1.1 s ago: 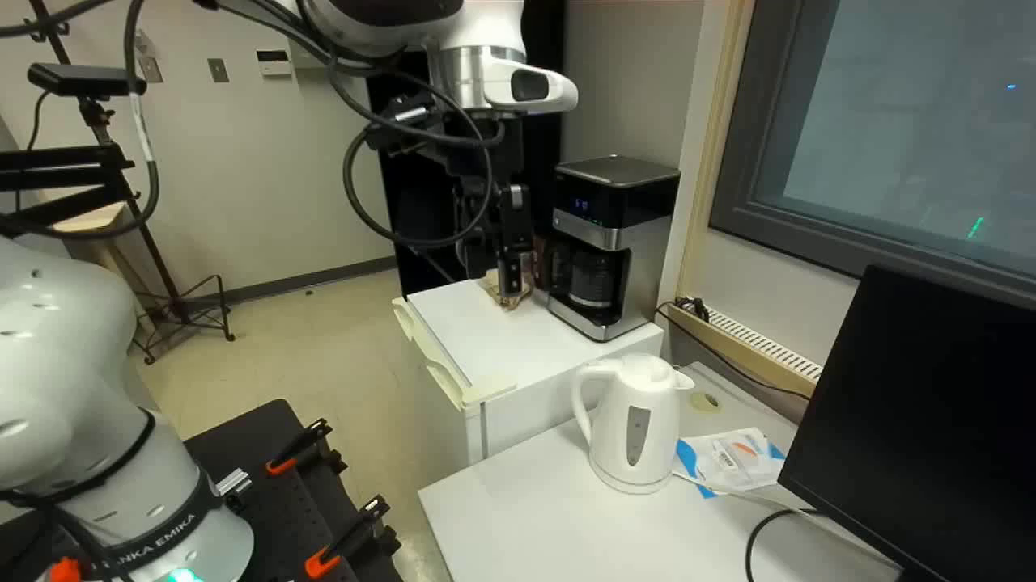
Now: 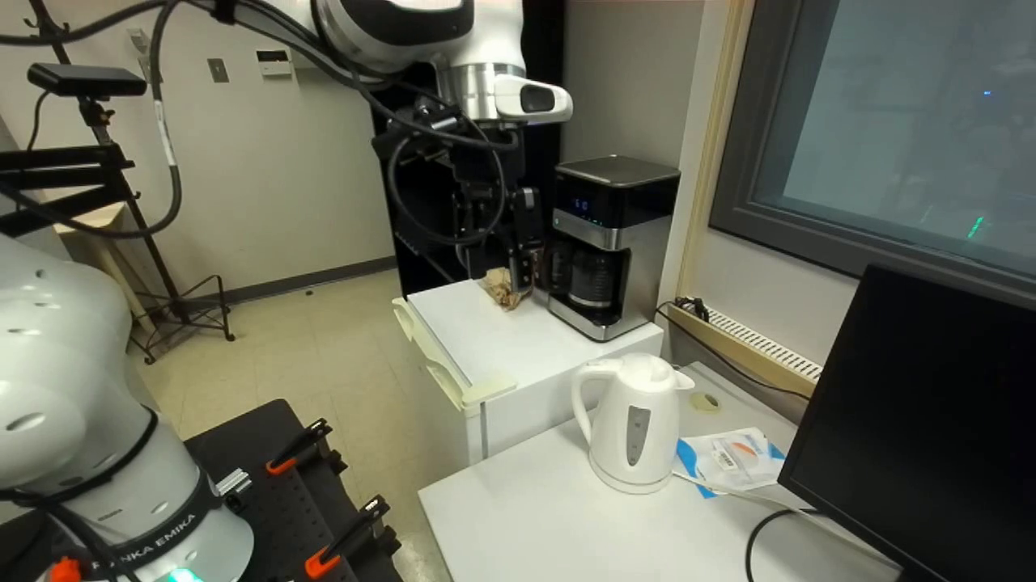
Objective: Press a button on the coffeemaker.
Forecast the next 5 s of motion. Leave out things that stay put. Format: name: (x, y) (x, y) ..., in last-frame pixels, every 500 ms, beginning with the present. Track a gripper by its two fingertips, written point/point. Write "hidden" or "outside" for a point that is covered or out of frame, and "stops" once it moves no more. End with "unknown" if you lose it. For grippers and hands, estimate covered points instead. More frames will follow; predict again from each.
gripper: (525, 290)/(484, 280) (560, 283)/(504, 284) (572, 279)/(543, 284) (568, 266)/(568, 266) (576, 258)/(575, 258) (578, 249)/(577, 249) (584, 240)/(584, 240) (587, 232)/(587, 232) (588, 231)/(587, 231) (585, 234)/(584, 235) (573, 234)/(573, 235)

